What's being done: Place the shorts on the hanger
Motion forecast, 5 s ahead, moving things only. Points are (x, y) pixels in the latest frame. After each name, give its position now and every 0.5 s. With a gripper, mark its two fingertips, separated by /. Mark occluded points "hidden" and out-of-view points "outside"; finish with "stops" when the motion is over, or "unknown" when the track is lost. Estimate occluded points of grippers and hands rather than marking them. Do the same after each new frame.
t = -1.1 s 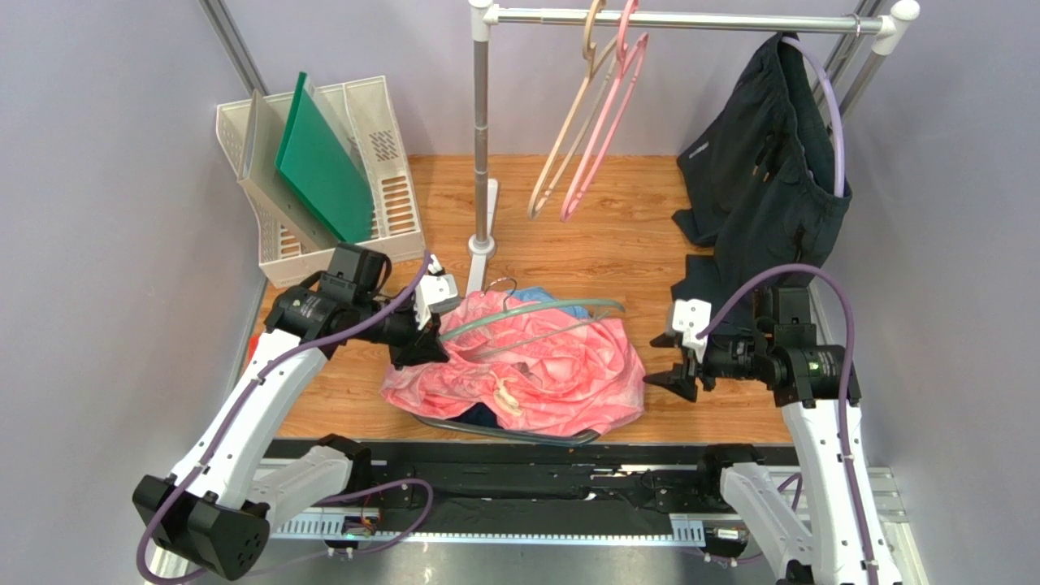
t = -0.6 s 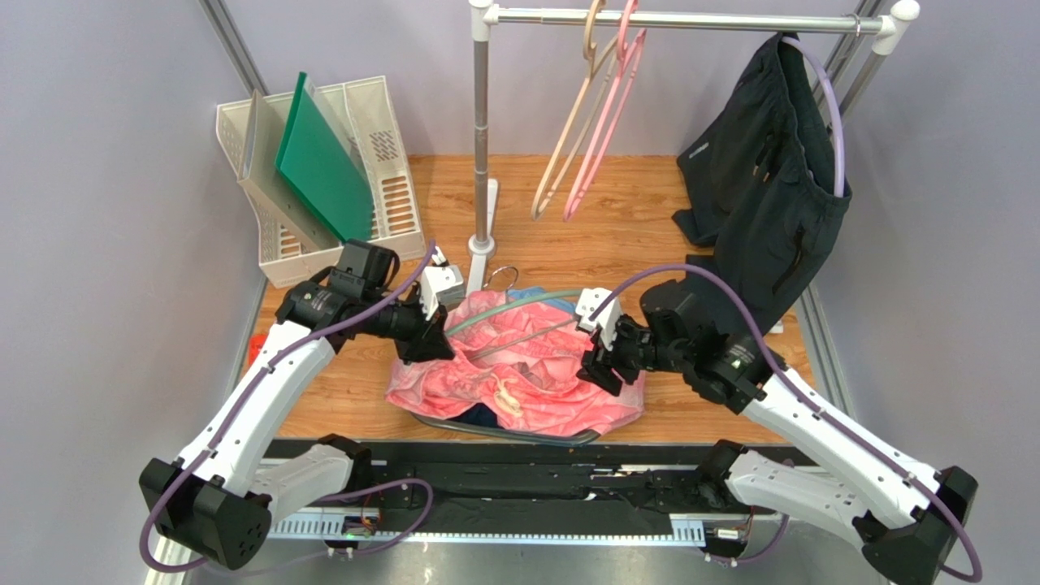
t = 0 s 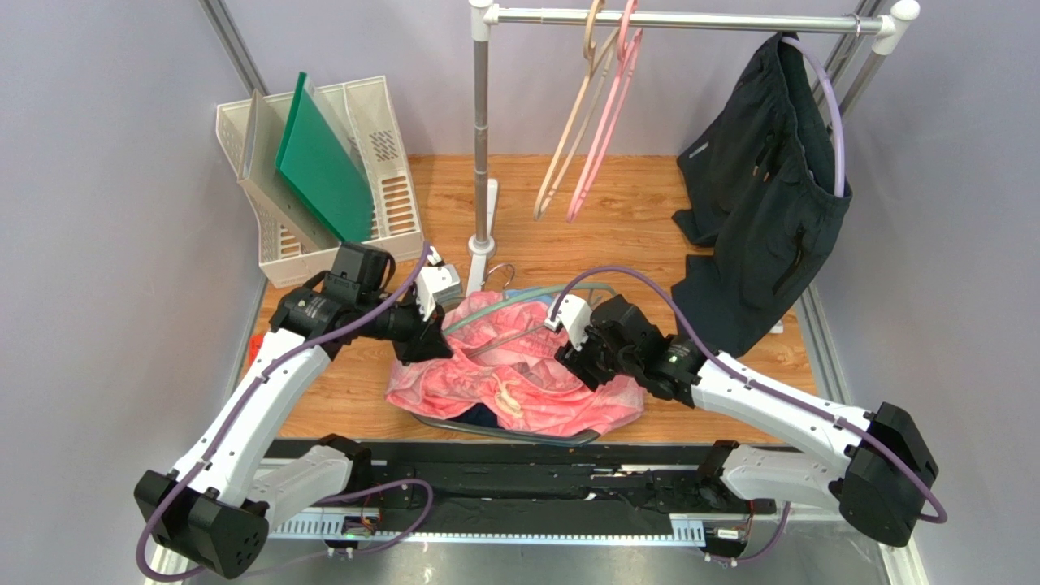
pink shorts: (522, 366) (526, 364) (529, 367) (528, 366) (530, 366) (527, 367) (533, 367) (543, 366) (558, 368) (581, 372) (641, 345)
green hanger: (520, 309) (523, 306) (535, 313) (534, 327) (538, 327) (537, 324) (538, 323) (543, 318) (560, 318) (618, 322) (718, 272)
robot's left gripper: (451, 349)/(453, 353) (451, 349)/(452, 353) (448, 355)/(449, 360) (438, 352)/(439, 356) (460, 346)/(460, 350) (462, 350)/(462, 354) (465, 350)/(466, 354) (463, 322)/(465, 349) (487, 303)/(488, 320) (472, 279)/(477, 323) (478, 263)/(486, 311)
robot's right gripper: (571, 369)/(585, 348) (625, 329)/(625, 329) (640, 328)/(640, 328) (645, 327)/(645, 327) (633, 318)/(644, 307) (622, 341)/(639, 301) (568, 332)/(568, 321) (588, 325)/(588, 324) (605, 329)/(605, 328) (655, 345)/(655, 344) (744, 319)/(745, 318)

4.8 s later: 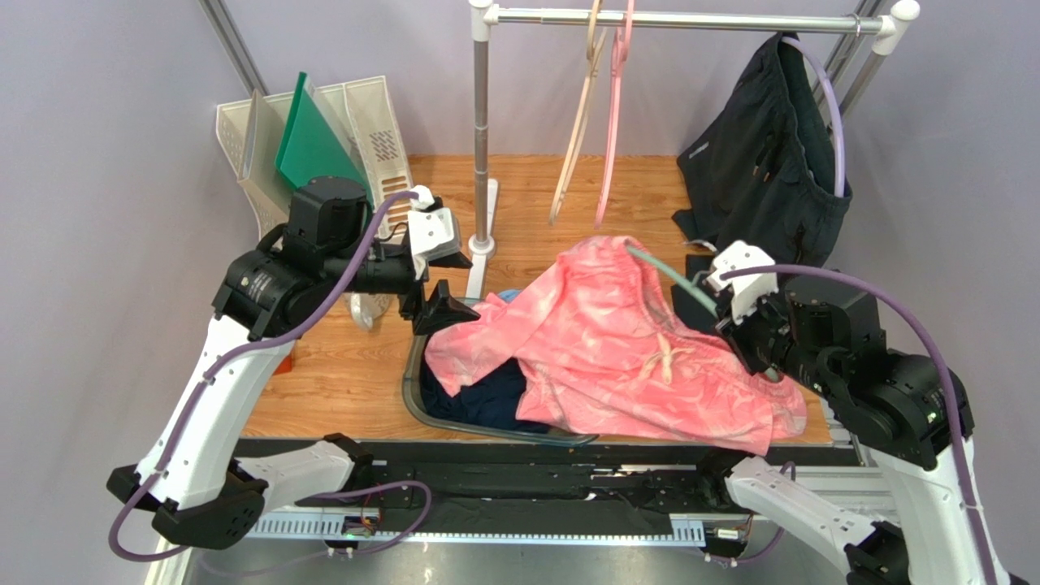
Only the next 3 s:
pink shorts: (618, 353) (673, 332) (703, 251) (709, 198) (712, 202) (711, 209) (707, 215)
green hanger: (692, 292) (752, 241) (776, 129) (774, 85) (772, 89) stops
robot's left gripper: (473, 267)/(481, 314) (480, 262)/(489, 310) (479, 266)/(489, 313) (477, 272)/(487, 317) (458, 261)/(478, 296) (420, 241)/(450, 265) (392, 272)/(429, 295)
robot's right gripper: (720, 323)/(721, 322) (768, 261)/(769, 261) (782, 161)/(783, 161) (778, 109)/(779, 109) (766, 113)/(769, 112) (758, 118)/(821, 105) (691, 267)/(735, 250)

